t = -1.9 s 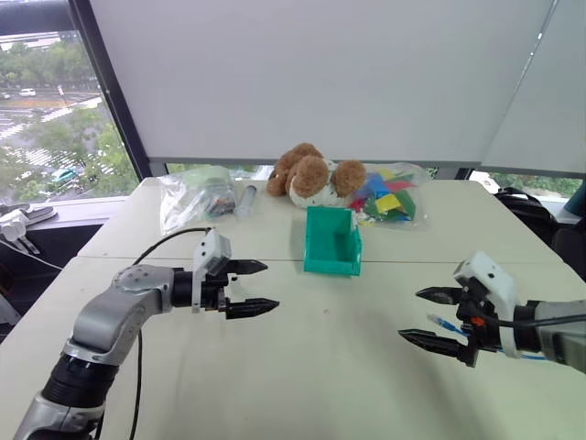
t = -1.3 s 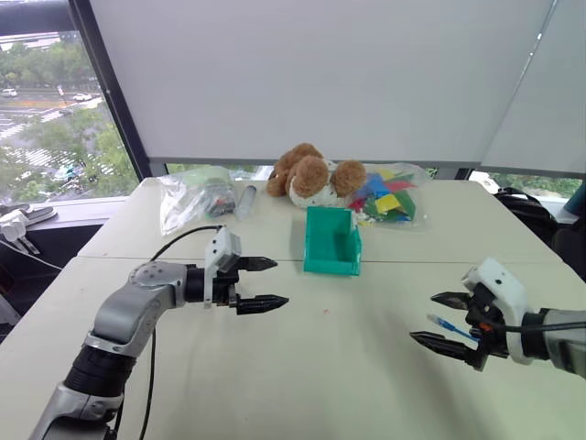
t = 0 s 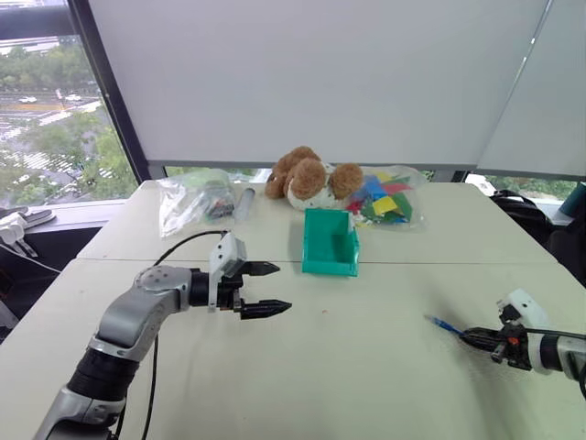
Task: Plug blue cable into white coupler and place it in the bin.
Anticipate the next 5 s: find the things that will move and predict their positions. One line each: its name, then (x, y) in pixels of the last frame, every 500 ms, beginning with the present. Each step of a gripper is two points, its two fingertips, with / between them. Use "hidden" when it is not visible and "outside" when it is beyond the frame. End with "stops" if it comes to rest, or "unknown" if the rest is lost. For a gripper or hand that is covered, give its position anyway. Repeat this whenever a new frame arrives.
blue network cable: (502, 350) (446, 330) (379, 336) (366, 341) (366, 341) (366, 341) (367, 325) (374, 249) (375, 248) (378, 232) (382, 221)
left gripper: (280, 269)/(292, 304) (281, 263)/(292, 298) (280, 263)/(291, 299) (294, 286)/(299, 325) (306, 313)/(305, 354) (313, 326)/(310, 360) (314, 324)/(314, 330) (325, 264)/(325, 269) (325, 264)/(325, 269) (325, 264)/(325, 269) (307, 254)/(316, 280)
right gripper: (461, 333)/(459, 337) (402, 312)/(401, 317) (343, 332)/(342, 337) (344, 304)/(342, 338) (364, 296)/(355, 339) (373, 296)/(361, 338) (366, 293)/(355, 329) (321, 276)/(327, 285) (318, 260)/(320, 267) (321, 256)/(320, 261) (323, 253)/(322, 258)

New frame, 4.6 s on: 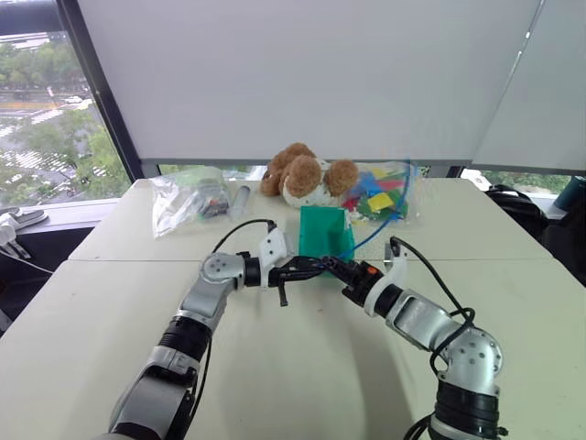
blue network cable: (379, 226) (383, 220) (362, 209) (318, 199) (319, 205) (314, 225) (307, 262) (301, 276) (286, 293) (287, 294) (302, 245)
white coupler: hidden (229, 284) (229, 284) (229, 285) (241, 292) (297, 315) (311, 329) (312, 333) (311, 335) (311, 335) (316, 297)
left gripper: (325, 264)/(325, 269) (303, 252)/(314, 282) (238, 243)/(250, 276) (223, 269)/(232, 294) (244, 291)/(250, 300) (300, 314)/(304, 326) (316, 328)/(319, 341) (317, 331)/(320, 344) (316, 332)/(319, 345) (315, 333)/(318, 346) (283, 292)/(284, 325)
right gripper: (322, 258)/(321, 262) (323, 252)/(322, 257) (310, 257)/(309, 261) (296, 264)/(295, 269) (301, 267)/(299, 271) (308, 280)/(306, 284) (310, 308)/(308, 312) (307, 318)/(306, 322) (300, 322)/(299, 325) (300, 323)/(299, 326) (311, 286)/(310, 290)

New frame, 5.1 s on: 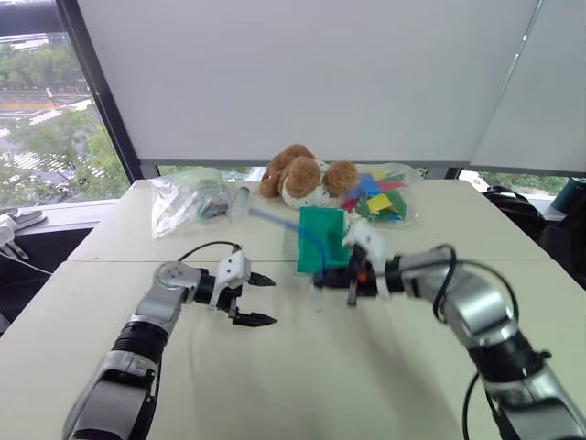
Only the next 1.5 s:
blue network cable: (305, 236) (310, 201) (307, 218) (306, 225)
white coupler: (317, 289) (326, 253) (333, 254) (336, 254)
left gripper: (277, 283)/(277, 321) (265, 274)/(272, 308) (259, 269)/(270, 301) (253, 264)/(266, 294)
right gripper: (313, 279)/(312, 283) (334, 214)/(325, 225) (353, 188)/(334, 207) (376, 195)/(353, 219)

